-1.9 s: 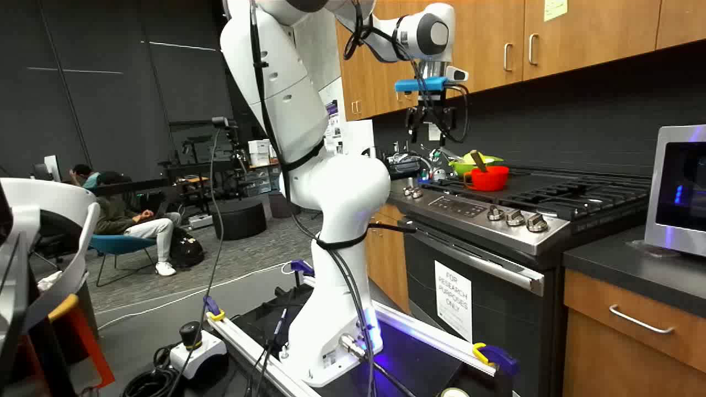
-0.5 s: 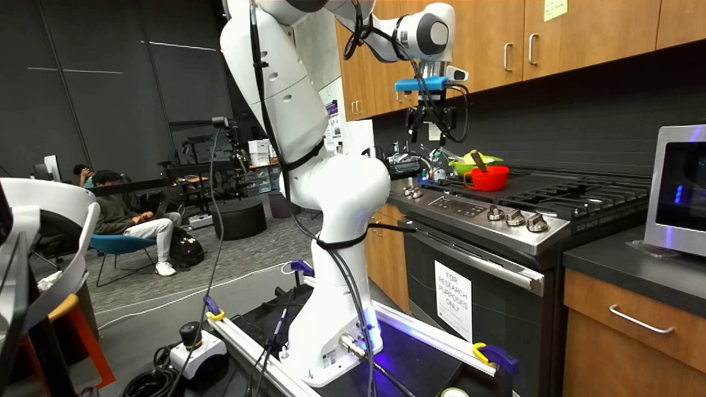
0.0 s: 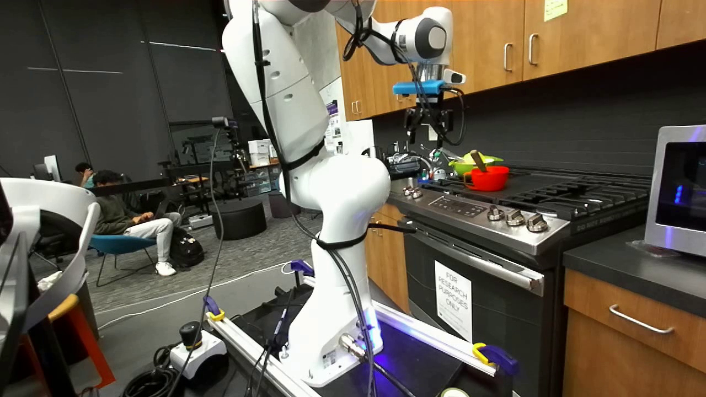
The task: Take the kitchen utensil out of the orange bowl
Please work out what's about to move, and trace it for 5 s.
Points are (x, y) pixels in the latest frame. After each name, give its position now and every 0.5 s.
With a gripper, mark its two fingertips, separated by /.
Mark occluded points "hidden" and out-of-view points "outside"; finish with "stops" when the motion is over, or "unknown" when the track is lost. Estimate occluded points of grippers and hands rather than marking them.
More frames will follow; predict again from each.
gripper: (439, 148)/(414, 145) (445, 151)/(421, 148) (451, 152)/(427, 149) (449, 148)/(426, 147) (472, 149)/(449, 150) (469, 149)/(446, 148) (466, 150)/(444, 149) (479, 156)/(457, 158) (477, 154)/(455, 156) (477, 142)/(455, 146) (469, 141)/(449, 143)

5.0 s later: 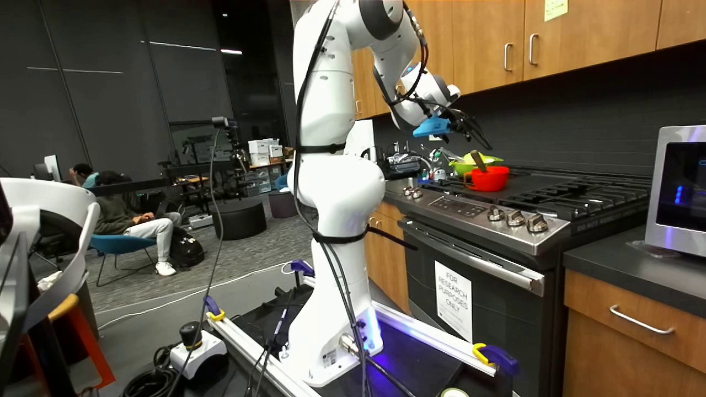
gripper: (469, 141)/(449, 143) (476, 145)/(456, 148) (482, 146)/(461, 150) (483, 147)/(461, 153) (485, 139)/(463, 149) (486, 137)/(462, 149) (477, 139)/(452, 150) (473, 141)/(448, 150) (473, 139)/(449, 149) (473, 139)/(449, 149) (470, 151)/(448, 160)

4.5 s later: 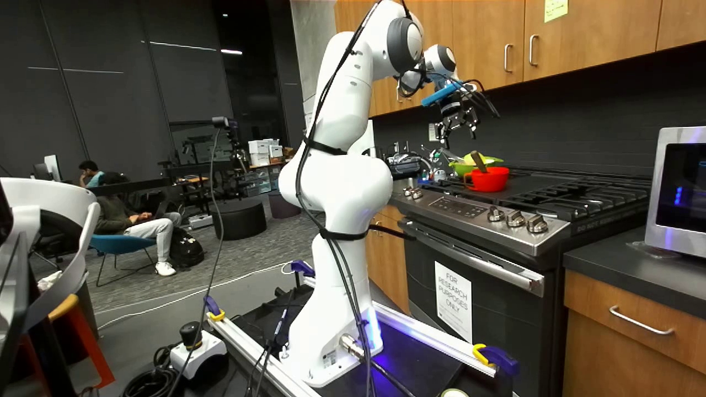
orange bowl with handle: (488, 179) (488, 179) (488, 179) (488, 179) (488, 179) (487, 179) (486, 179) (485, 179) (488, 179) (505, 177) (504, 178)
gripper: (473, 139)/(449, 149) (470, 153)/(448, 162) (477, 157)/(456, 168) (490, 150)/(469, 163) (489, 155)/(469, 167) (493, 161)/(472, 172) (494, 163)/(474, 173) (495, 162)/(474, 173) (492, 167)/(479, 174) stops

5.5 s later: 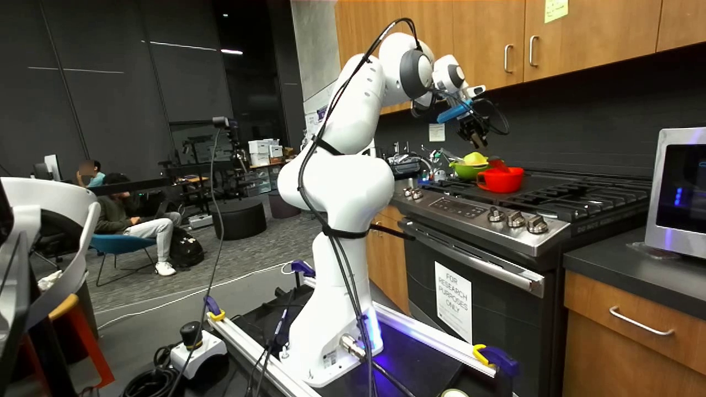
red spatula with wooden handle: (489, 156) (491, 150) (491, 144) (488, 139) (486, 134) (493, 134) (503, 135) (513, 137) (515, 146) (519, 149) (524, 153)
gripper: (486, 145)/(479, 147) (489, 131)/(482, 133) (490, 131)/(484, 133) (492, 122)/(485, 124) (492, 112)/(485, 114) (500, 108)/(493, 110) (520, 102)/(512, 104) (523, 116)/(516, 117) (524, 123)/(517, 124) (529, 125)/(522, 126) (536, 126)/(529, 127)

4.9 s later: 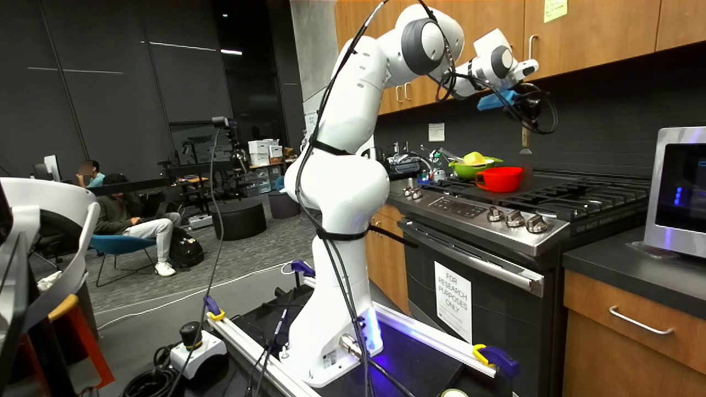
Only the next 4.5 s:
red spatula with wooden handle: (525, 152) (520, 156) (521, 162) (517, 172) (513, 181) (511, 189) stops
gripper: (536, 126)/(528, 127) (531, 133)/(523, 133) (527, 140)/(520, 139) (524, 153)/(517, 152) (513, 169)/(507, 167) (508, 182)/(501, 181) stops

